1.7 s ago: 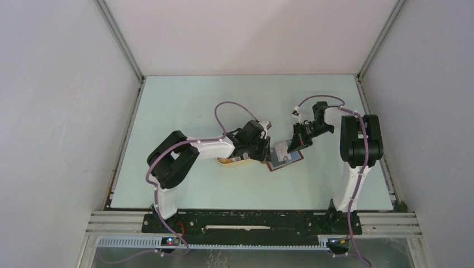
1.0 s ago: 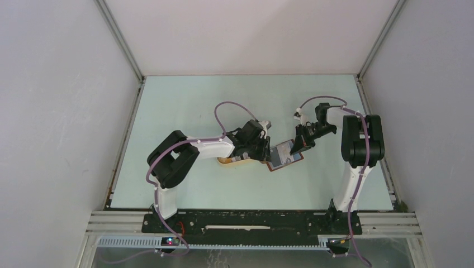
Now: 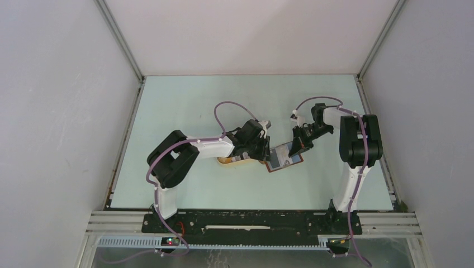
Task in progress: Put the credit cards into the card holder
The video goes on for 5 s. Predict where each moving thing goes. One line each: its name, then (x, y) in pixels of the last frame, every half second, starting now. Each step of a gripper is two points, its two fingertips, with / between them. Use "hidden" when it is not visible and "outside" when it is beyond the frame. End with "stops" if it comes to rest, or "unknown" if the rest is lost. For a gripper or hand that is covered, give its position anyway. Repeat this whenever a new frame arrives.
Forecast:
white credit card: (283, 155) (282, 157) (280, 158) (276, 159) stops
robot's left gripper: (267, 158)/(270, 159) (267, 158)/(270, 159) (267, 158)/(271, 159) (267, 158)/(271, 159) (268, 158)/(271, 159) (268, 158)/(271, 159) (268, 158)/(271, 159) (269, 152)/(273, 153) (253, 135)/(258, 137) (212, 131)/(229, 132) (193, 147)/(211, 142)
robot's right gripper: (289, 156)/(289, 156) (289, 157)/(289, 157) (285, 158)/(285, 158) (279, 161)/(280, 160) (281, 157)/(283, 157) (283, 157)/(283, 157) (281, 159)/(281, 159) (284, 154)/(284, 154) (286, 148)/(286, 148) (279, 145)/(280, 144) (247, 133)/(251, 126)

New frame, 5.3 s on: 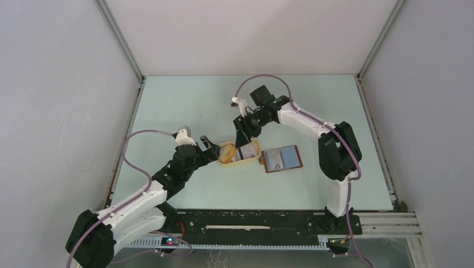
robot's left gripper: (202, 152)/(218, 146) (210, 154)/(223, 149) (213, 156)/(220, 152) (216, 158)/(220, 156) (219, 157)/(221, 156) (220, 156)/(221, 155) (221, 156)/(222, 155) (221, 156)/(222, 155) (221, 156)/(222, 156) (218, 157)/(219, 156) (217, 157)/(217, 156)
robot's right gripper: (236, 147)/(242, 141) (233, 152)/(242, 149) (231, 151)/(239, 149) (230, 152)/(239, 151) (227, 153)/(236, 152) (227, 153)/(235, 153) (226, 154)/(233, 155) (225, 155)/(232, 156) (227, 154)/(234, 155) (229, 153)/(235, 155) (230, 153)/(237, 154)

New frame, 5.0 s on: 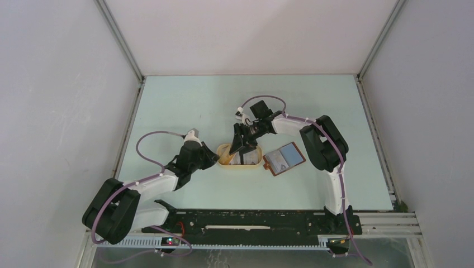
white credit card: (250, 157) (250, 157) (248, 156) (246, 155) (242, 151) (239, 145) (258, 140) (275, 141) (278, 145) stops
cream oval tray: (239, 156) (239, 156) (237, 155) (235, 155) (232, 154) (225, 154) (222, 153) stops
orange credit card: (227, 155) (227, 155) (225, 155) (224, 154) (221, 155) (215, 155) (212, 155) (212, 155) hidden hidden hidden
card with black stripe: (241, 157) (241, 157) (240, 156) (238, 155) (235, 154) (228, 154) (225, 153) stops
robot's left gripper: (217, 157)/(217, 156) (216, 156)/(217, 156) (216, 156)/(217, 156) (214, 157)/(215, 156) (209, 157)/(210, 157) (203, 158)/(203, 158) (191, 164)/(200, 157) (194, 154)/(205, 148) (229, 145)/(239, 144) (259, 145)/(267, 147) (271, 146)/(275, 148)
robot's right gripper: (231, 153)/(237, 154) (233, 154)/(238, 155) (237, 155)/(238, 155) (238, 156)/(238, 156) (240, 150)/(240, 150) (242, 143)/(242, 143) (261, 139)/(261, 139) (281, 142)/(281, 142) (282, 149)/(282, 149) stops

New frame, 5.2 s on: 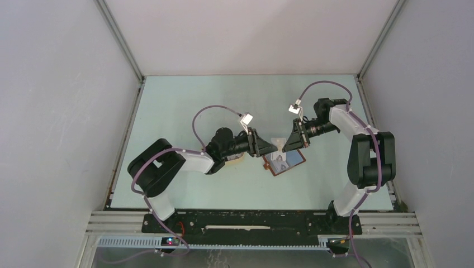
white credit card: (278, 149) (278, 150) (273, 150) (276, 155) (278, 158) (275, 161) stops
robot's left gripper: (274, 147)/(277, 148) (278, 149)/(278, 149) (272, 149)/(272, 149) (275, 153)/(275, 153) (276, 157)/(276, 157) (275, 160)/(275, 160) stops
robot's right gripper: (282, 150)/(282, 150) (283, 151)/(283, 150) (293, 143)/(295, 140) (299, 148)/(302, 148) (296, 153)/(300, 153) (294, 156)/(297, 156) (290, 159)/(293, 158) stops

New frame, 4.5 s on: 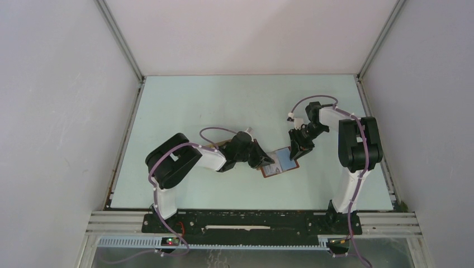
robot's right gripper: (291, 159)/(294, 159) (291, 159)/(294, 159) (291, 159)/(294, 159) (291, 159)/(294, 159) (290, 159)/(295, 158) (293, 150)/(297, 149) (280, 173)/(280, 173) (270, 167)/(270, 167) (273, 164)/(273, 164) stops

